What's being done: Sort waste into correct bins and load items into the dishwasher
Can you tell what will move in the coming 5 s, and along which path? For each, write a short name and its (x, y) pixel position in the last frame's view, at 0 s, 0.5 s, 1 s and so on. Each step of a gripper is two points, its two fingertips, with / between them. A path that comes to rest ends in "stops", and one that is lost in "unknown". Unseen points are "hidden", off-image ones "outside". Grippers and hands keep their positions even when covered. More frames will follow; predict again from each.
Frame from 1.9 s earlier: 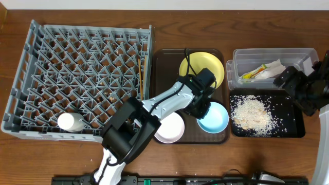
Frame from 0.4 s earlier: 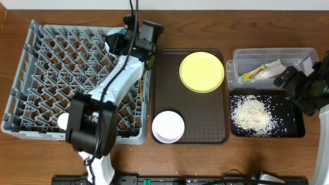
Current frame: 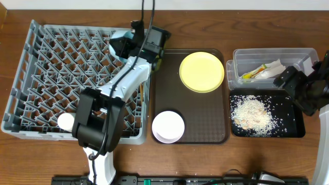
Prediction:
light blue bowl: (121, 45) (131, 50) (134, 59) (136, 63) stops
pinkish white bowl: (168, 127) (168, 127) (168, 127) (168, 127) (168, 127) (174, 124) (181, 121) (187, 119) (189, 120) (191, 121) (177, 114)
robot's left gripper: (112, 42)/(112, 42) (123, 47)/(127, 50) (136, 61)/(144, 64) (159, 76)/(160, 76) (173, 115)/(174, 115) (189, 120)/(190, 120) (190, 114)/(197, 117) (169, 113)/(179, 116) (176, 116)/(177, 116) (177, 117)/(182, 119) (176, 112)/(177, 112)

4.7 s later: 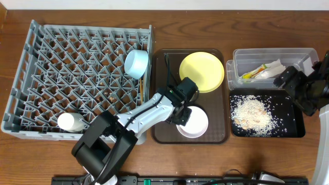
pinkish white bowl: (192, 122) (167, 108) (141, 95) (116, 81) (119, 85) (123, 90) (126, 101) hidden (128, 105) stops
yellow plate: (202, 72) (202, 72) (202, 72) (202, 72) (202, 72) (202, 72) (202, 72) (202, 72) (202, 72) (203, 86) (200, 94)
robot's left gripper: (179, 119)/(180, 119) (154, 89)/(155, 90) (99, 74)/(100, 75) (106, 79)/(107, 79) (107, 84)/(108, 84) (113, 100)/(118, 101) (118, 109)/(135, 110) (146, 82)/(164, 84) (173, 73)/(186, 76) (181, 85)/(183, 86) (179, 84)/(180, 84)

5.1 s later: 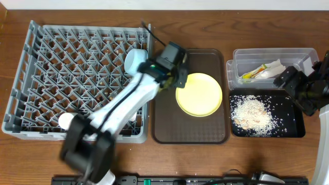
yellow plate: (199, 95) (199, 95) (199, 95) (199, 95) (199, 95) (201, 97) (203, 97) (206, 88) (209, 80) (204, 79) (183, 68)
robot's left gripper: (179, 76)/(180, 76) (176, 76)/(177, 76) (172, 81)/(178, 83) (167, 85)/(178, 87) (165, 87)/(178, 90) (164, 88)/(178, 90) (164, 88)/(178, 90) (164, 88)/(178, 90) (167, 87)/(187, 90) (185, 82)/(196, 83) (178, 75)/(181, 75)
robot's right gripper: (276, 80)/(298, 100) (276, 80)/(298, 100) (277, 70)/(296, 91) (226, 79)/(242, 89) (208, 103)/(216, 107) (209, 107)/(217, 111) (212, 112)/(221, 116) (216, 114)/(216, 114) (229, 91)/(229, 91) (225, 86)/(225, 86) (222, 89)/(237, 93)

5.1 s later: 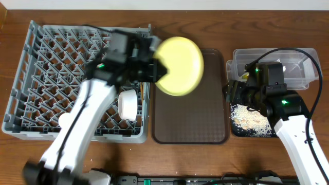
yellow plate: (178, 66) hidden hidden (108, 68) (106, 68) stops
robot's left gripper: (164, 72)/(167, 72) (99, 71)/(102, 71) (102, 71)/(106, 71) (98, 72)/(116, 73) (113, 73)/(134, 76) (130, 93)/(131, 93) (127, 104)/(128, 104) (123, 95)/(131, 96) (113, 90)/(135, 90) (99, 98)/(128, 97) (86, 84)/(118, 79)
robot's right gripper: (224, 88)/(239, 93) (226, 86)/(250, 92) stops

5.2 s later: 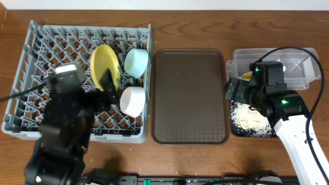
robot's left gripper: (75, 77)/(106, 70) (79, 95)/(107, 92) (92, 104)/(117, 102) (94, 107)/(118, 104) stops
robot's right gripper: (226, 86)/(251, 92) (226, 86)/(251, 92) (226, 86)/(251, 92) (226, 86)/(251, 92) (226, 88)/(251, 94) (248, 84)/(280, 85) (252, 104)/(284, 105) (246, 104)/(276, 104) stops

